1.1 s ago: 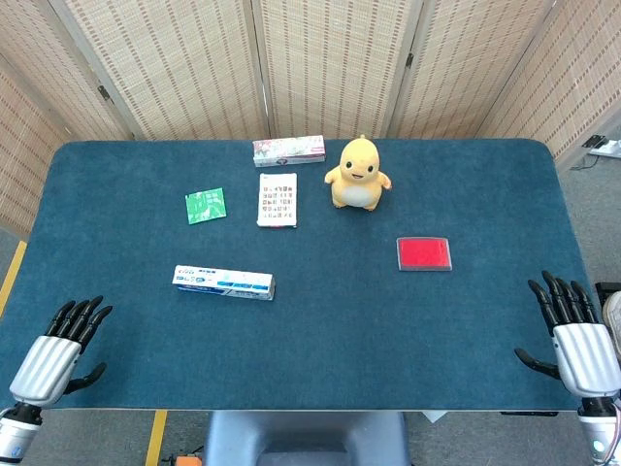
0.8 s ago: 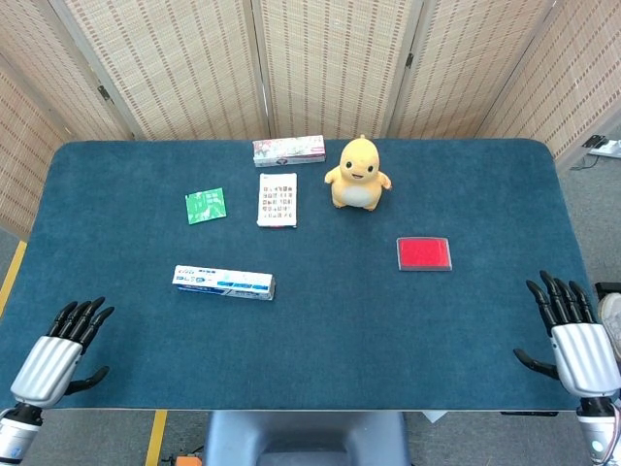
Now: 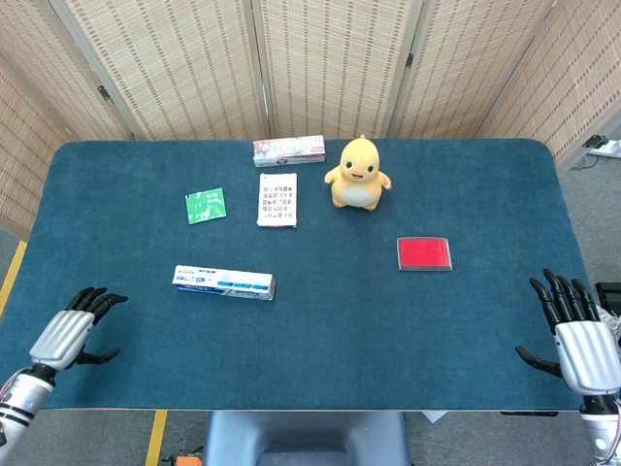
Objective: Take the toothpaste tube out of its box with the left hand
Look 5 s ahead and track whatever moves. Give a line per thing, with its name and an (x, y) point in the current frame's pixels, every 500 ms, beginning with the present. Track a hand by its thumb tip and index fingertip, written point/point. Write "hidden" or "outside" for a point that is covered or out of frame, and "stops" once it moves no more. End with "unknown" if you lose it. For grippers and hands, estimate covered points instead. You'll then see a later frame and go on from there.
white and blue toothpaste box: (224, 282) (224, 282) (224, 282) (224, 282) (224, 282) (224, 282) (225, 283) (233, 288) (244, 296) (231, 275) (200, 236)
blue and white toothpaste tube: hidden hidden hidden hidden hidden hidden hidden hidden (252, 299) (259, 292) (252, 286)
left robot hand: (118, 350)/(127, 298) (128, 314)/(132, 269) (163, 297)/(167, 261) (174, 295)/(178, 262) (182, 292)/(187, 263) (189, 291)/(192, 264) (190, 290)/(192, 265) (195, 293)/(201, 265) (202, 297)/(215, 264) (194, 269)/(213, 233) (167, 233)/(182, 200)

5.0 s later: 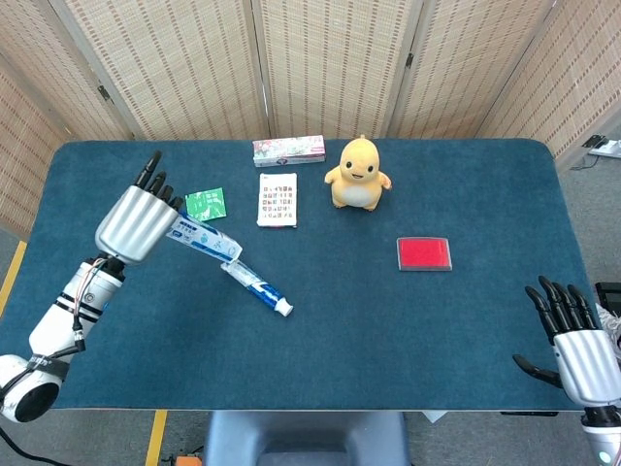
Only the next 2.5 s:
white and blue toothpaste box: (200, 236) (220, 251) (247, 279) (258, 313) (256, 320) (256, 320)
left robot hand: (167, 233)/(182, 200) (173, 250)/(193, 214) (206, 279)/(213, 252) (213, 308)/(227, 269) (180, 318)/(196, 256) (111, 329)/(106, 264)

